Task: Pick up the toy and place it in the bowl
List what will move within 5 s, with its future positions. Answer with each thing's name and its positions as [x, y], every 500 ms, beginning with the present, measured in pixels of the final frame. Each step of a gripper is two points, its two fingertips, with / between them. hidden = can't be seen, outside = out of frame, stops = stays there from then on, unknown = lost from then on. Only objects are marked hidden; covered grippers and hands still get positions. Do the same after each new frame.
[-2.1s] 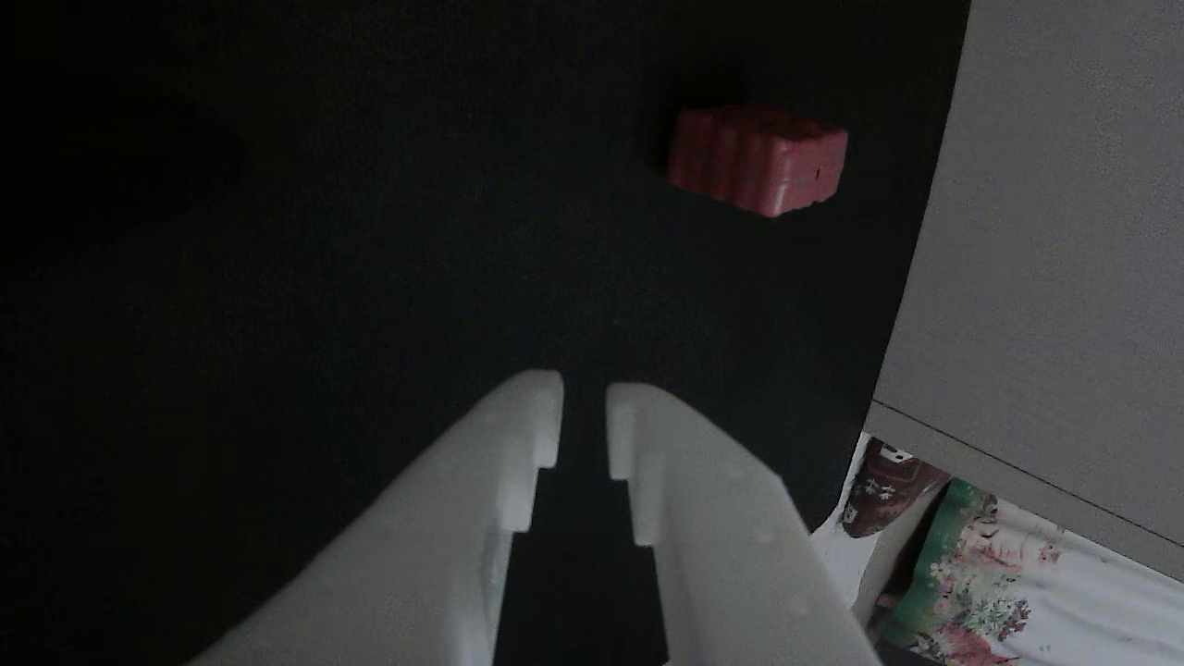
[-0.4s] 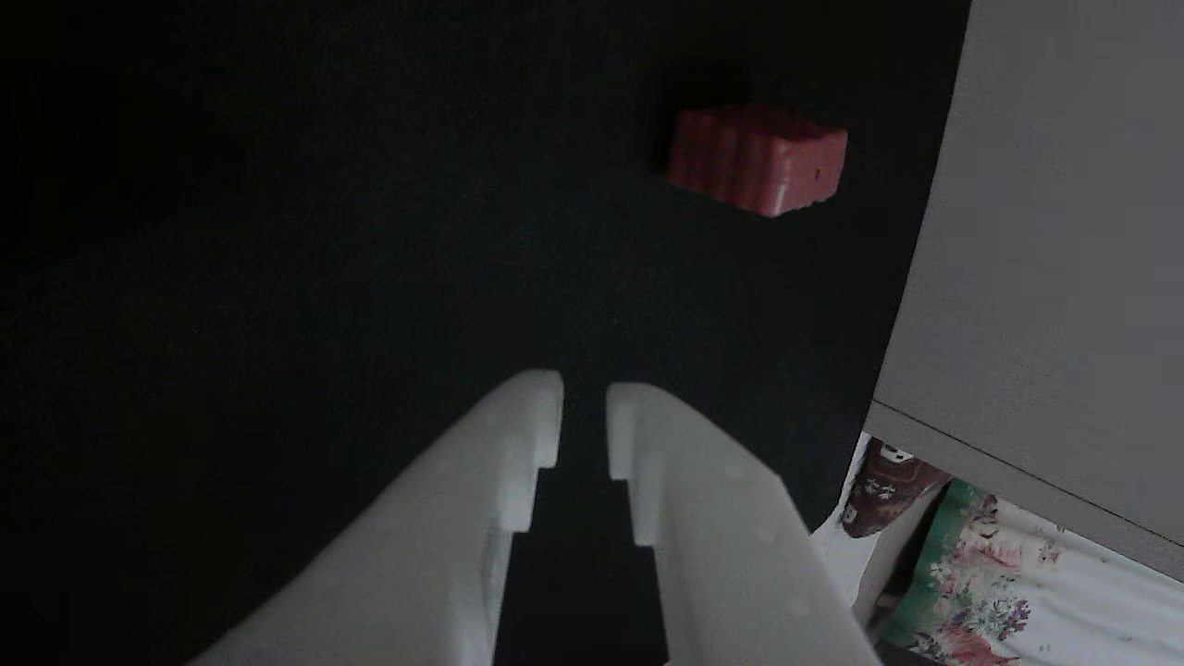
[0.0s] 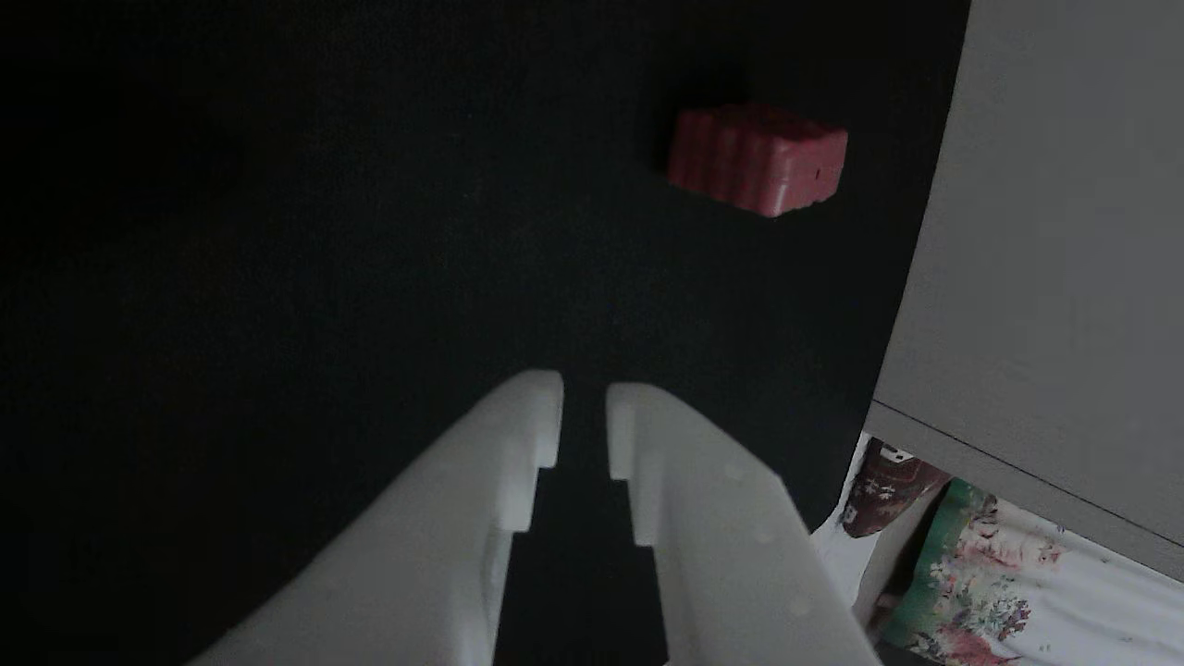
red toy block: [757, 159] [757, 159] [757, 159] [718, 151] [679, 143] [640, 135] [523, 237] [518, 281] [576, 272] [619, 264] [623, 248]
white gripper: [553, 376]/[616, 387] [553, 376]/[616, 387] [553, 376]/[616, 387] [555, 367]/[618, 377] [557, 358]/[620, 368] stops

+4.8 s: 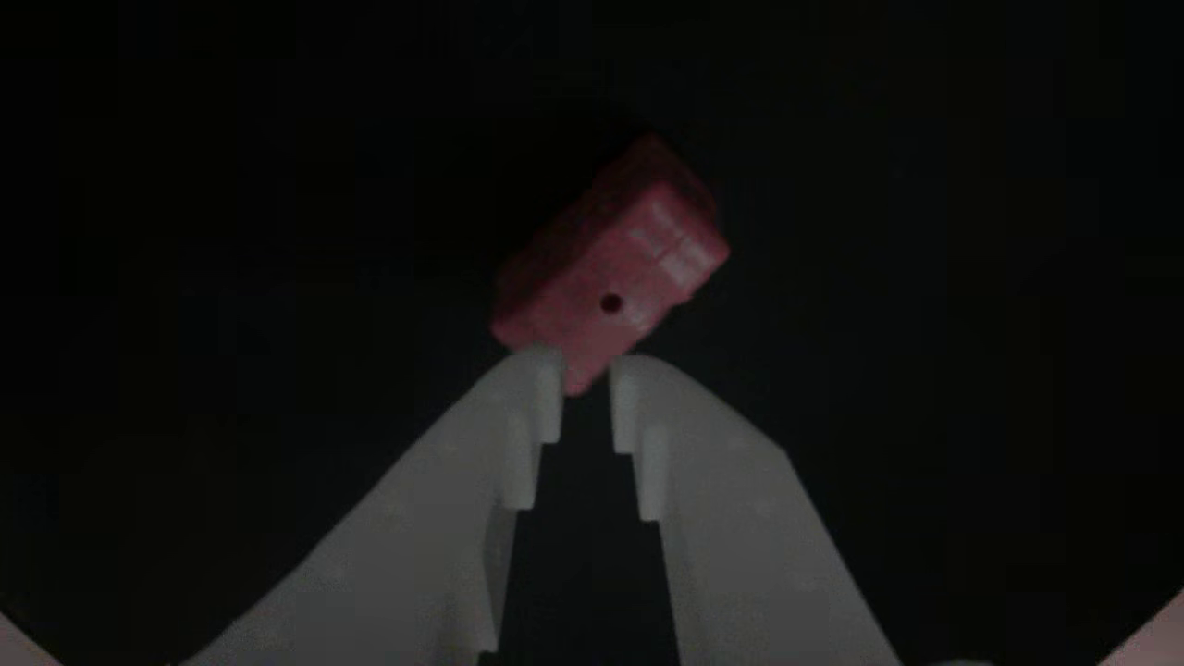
red toy block: [610, 263] [642, 226] [598, 198] [627, 261] [726, 270] [747, 292] [765, 333] [776, 415] [683, 471] [633, 474] [631, 475]
white gripper: [555, 350]/[618, 361] [555, 350]/[618, 363] [555, 350]/[729, 360] [555, 350]/[980, 372] [555, 350]/[980, 372] [555, 350]/[980, 372] [555, 350]/[976, 371] [555, 350]/[951, 368] [553, 350]/[787, 359] [551, 350]/[712, 357] [551, 351]/[712, 359]

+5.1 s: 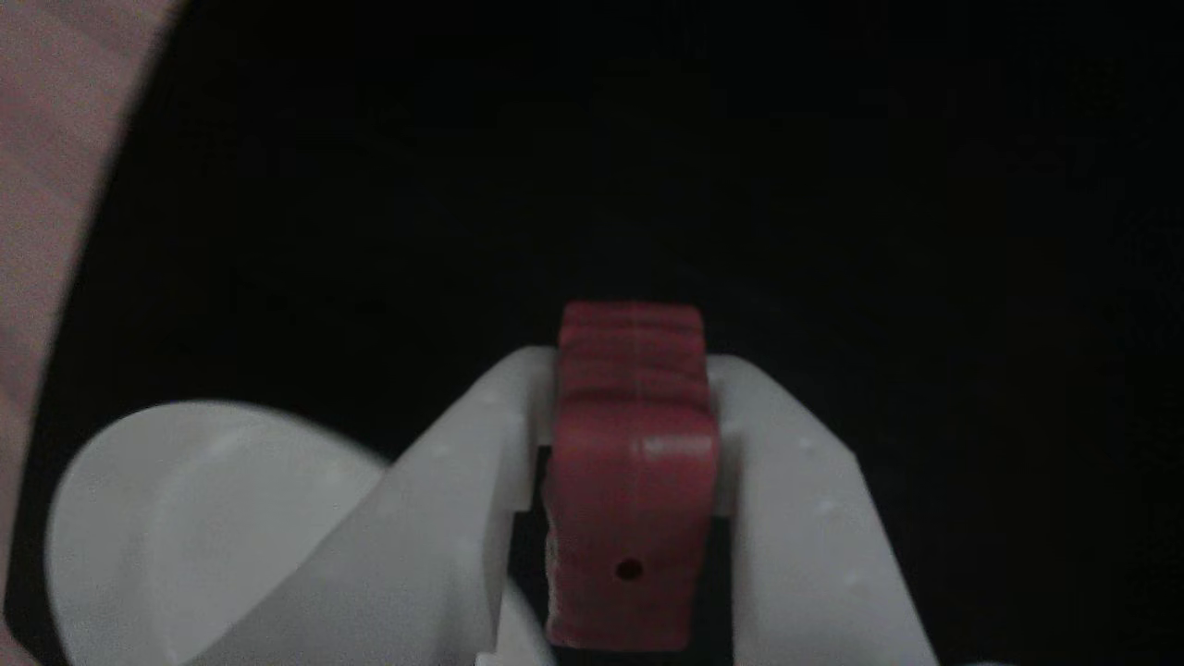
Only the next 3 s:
red toy block: [631, 475] [638, 516] [632, 516] [544, 602] hidden hidden hidden
white gripper: [551, 352]/[712, 359] [559, 396]/[718, 398] [553, 394]/[712, 402] [551, 394]/[699, 402] [563, 397]/[644, 406] [554, 380]/[619, 392] [551, 376]/[616, 388]

